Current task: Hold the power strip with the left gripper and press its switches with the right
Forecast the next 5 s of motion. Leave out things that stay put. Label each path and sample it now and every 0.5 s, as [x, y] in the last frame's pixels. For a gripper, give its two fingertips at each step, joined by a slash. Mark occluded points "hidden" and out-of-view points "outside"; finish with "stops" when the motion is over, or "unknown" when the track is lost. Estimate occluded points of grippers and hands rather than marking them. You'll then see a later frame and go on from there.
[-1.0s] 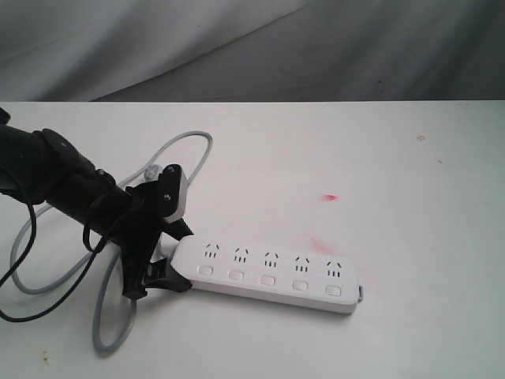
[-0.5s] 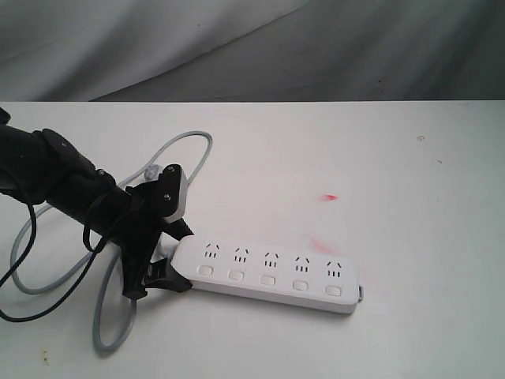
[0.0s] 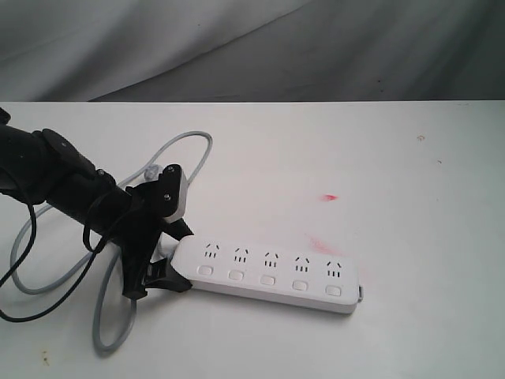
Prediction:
robot's left gripper: [191, 240]/[188, 287] [191, 240]/[188, 287] [191, 240]/[188, 287] [191, 240]/[188, 287] [192, 239]/[189, 288] [191, 233]/[187, 297] [167, 121]/[174, 201] [137, 85]/[139, 89] [145, 159]/[145, 159] [39, 113]/[39, 113] outside

